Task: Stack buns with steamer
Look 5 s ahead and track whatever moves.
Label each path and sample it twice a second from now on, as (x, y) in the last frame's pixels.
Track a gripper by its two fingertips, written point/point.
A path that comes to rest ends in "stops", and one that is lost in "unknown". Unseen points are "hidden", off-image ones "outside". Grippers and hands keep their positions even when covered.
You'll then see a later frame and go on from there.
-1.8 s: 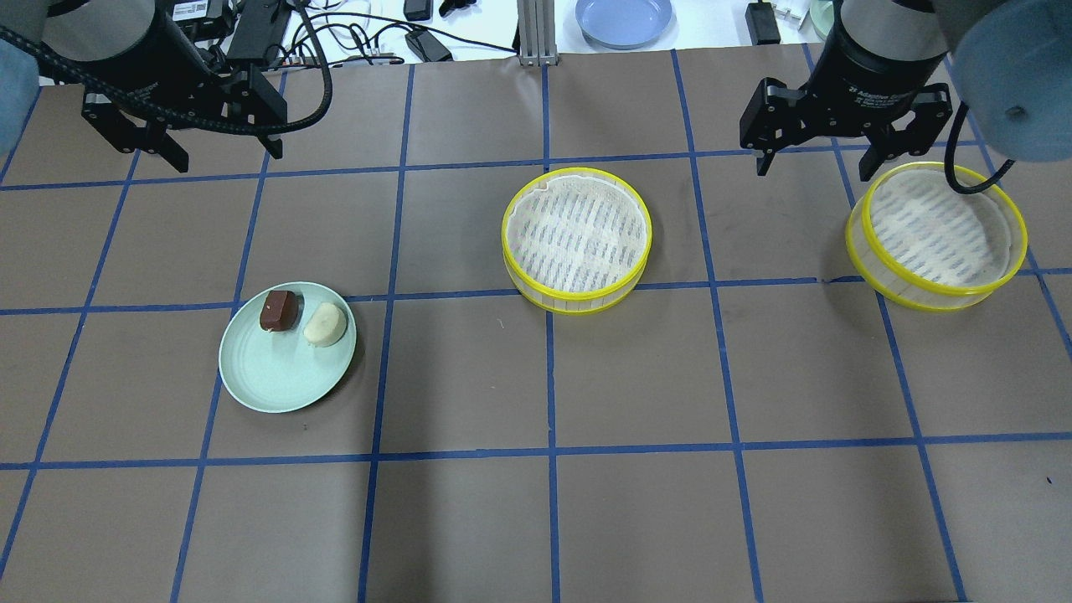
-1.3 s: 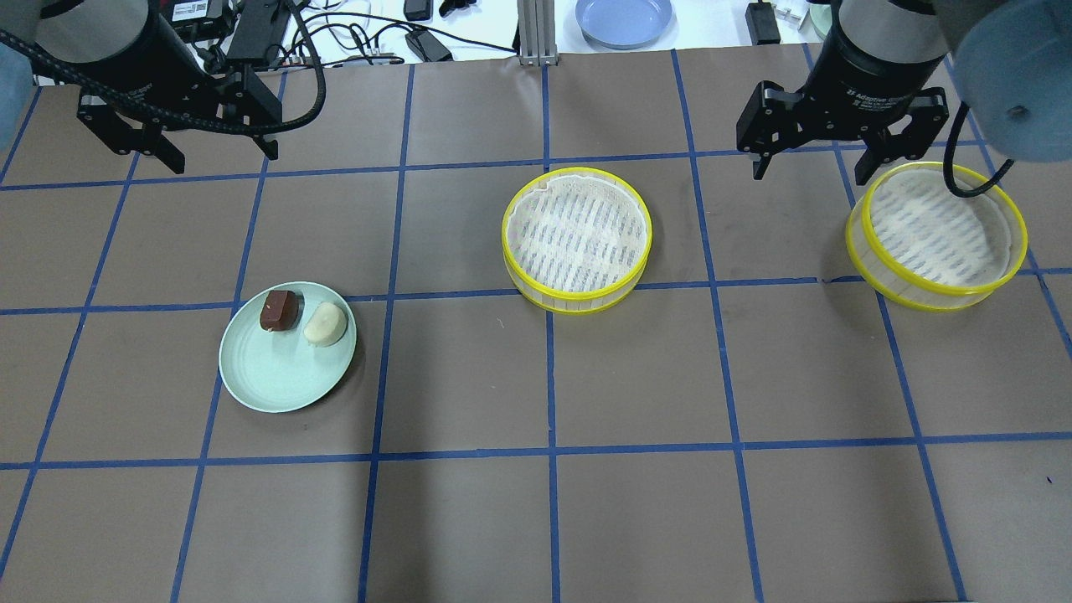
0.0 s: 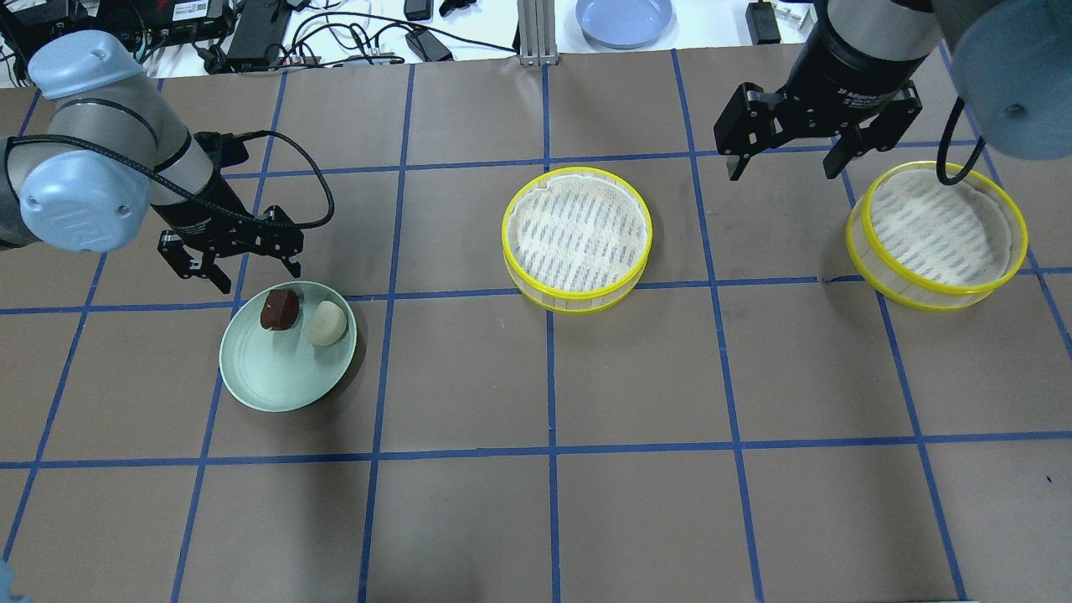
white bun: (325, 325) (325, 325) (325, 325) (320, 327) (322, 305) (337, 258) (440, 176) (534, 194) (536, 213) (537, 226) (541, 226)
robot's left gripper: (234, 290)/(298, 276) (264, 296)/(319, 298) (292, 301)/(342, 310) (298, 302)/(343, 314) (312, 312)/(324, 315) (336, 245)/(340, 244) (428, 160)/(430, 158) (523, 176)/(524, 174) (533, 204)/(555, 181) (469, 199)/(518, 162) (308, 190)/(373, 174)
robot's right gripper: (735, 173)/(823, 172) (738, 172)/(826, 170) (739, 172)/(827, 169) (738, 172)/(826, 168) (755, 169)/(842, 162) (896, 148)/(974, 138) (992, 153)/(1058, 143) (1006, 180)/(1067, 168) (1000, 197)/(1057, 186) (991, 218)/(1039, 207) (997, 221)/(1020, 216)

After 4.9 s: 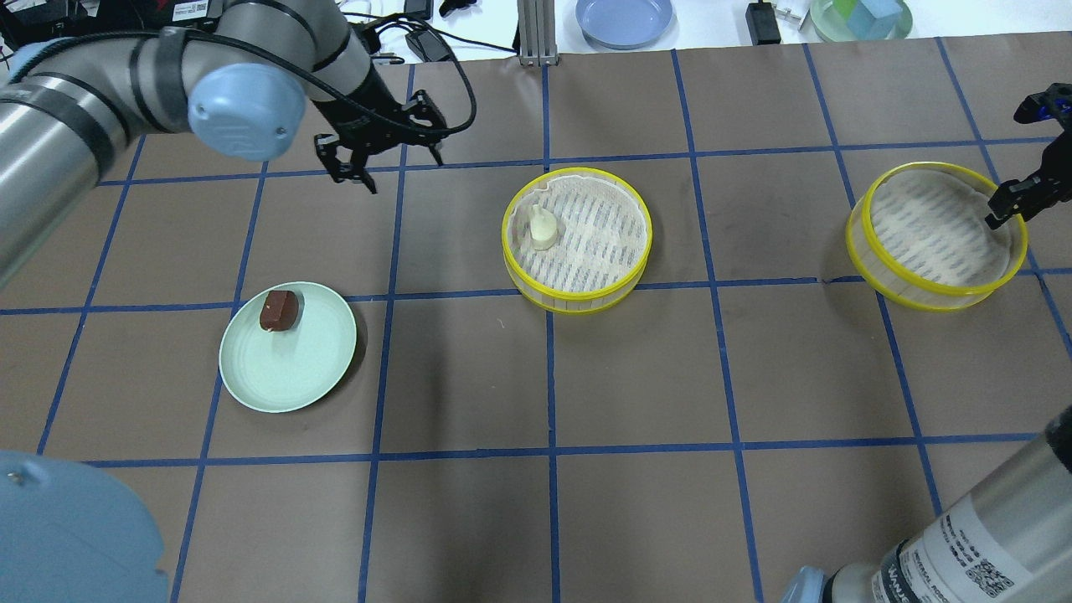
brown bun: (280, 310) (280, 310) (280, 310) (280, 310) (277, 310) (267, 288) (256, 254) (246, 228) (237, 206) (230, 198) (235, 190)
yellow-rimmed steamer tray: (936, 236) (943, 230) (904, 206) (834, 171) (705, 161) (619, 175) (601, 196) (591, 199) (584, 199) (580, 199) (578, 211)
robot's left gripper: (335, 188)/(398, 169) (238, 239)/(302, 235) (247, 291)/(304, 295) (255, 305)/(309, 310) (266, 305)/(299, 309) (270, 285)/(278, 285) (258, 247)/(266, 247) (248, 213)/(254, 212) (238, 198)/(244, 197) (230, 188)/(236, 188) (236, 180)/(243, 179)
robot's right gripper: (997, 221)/(1020, 216) (1009, 215)/(1014, 214) (1006, 185)/(1012, 184) (908, 152)/(914, 152) (781, 151)/(787, 151) (700, 175)/(707, 175) (682, 200)/(687, 200) (675, 205)/(680, 206) (663, 203)/(669, 204) (658, 209)/(664, 209) (657, 219)/(662, 220)

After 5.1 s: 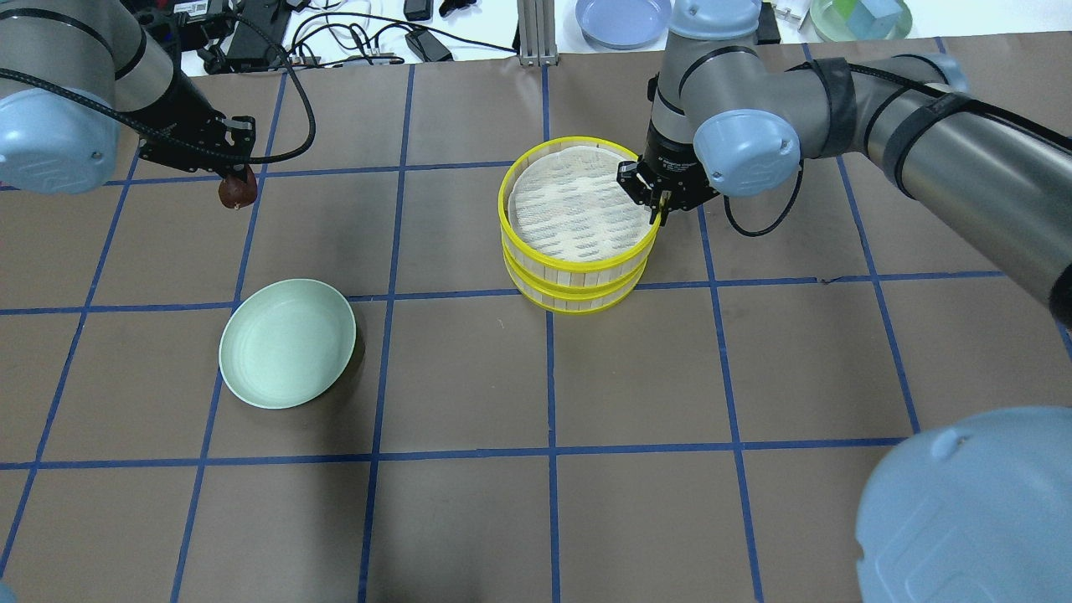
brown bun: (236, 189) (248, 182) (280, 167) (400, 163) (513, 160) (517, 175) (520, 191) (534, 201) stops
robot's left gripper: (237, 179)/(244, 178) (245, 172)/(252, 170) (279, 155)/(286, 153) (405, 141)/(411, 137) (507, 154)/(512, 150) (508, 180)/(544, 149) (508, 185)/(556, 142) (480, 157)/(536, 120) (328, 131)/(402, 119) (236, 148)/(316, 141) (228, 177)/(308, 172)
robot's right gripper: (656, 219)/(662, 220) (654, 222)/(661, 223) (650, 198)/(698, 200) (731, 153)/(806, 148) (757, 148)/(836, 141) (767, 146)/(850, 139) (768, 145)/(852, 138) (766, 145)/(850, 138) (765, 145)/(849, 138) (770, 143)/(856, 135) (769, 141)/(858, 134)

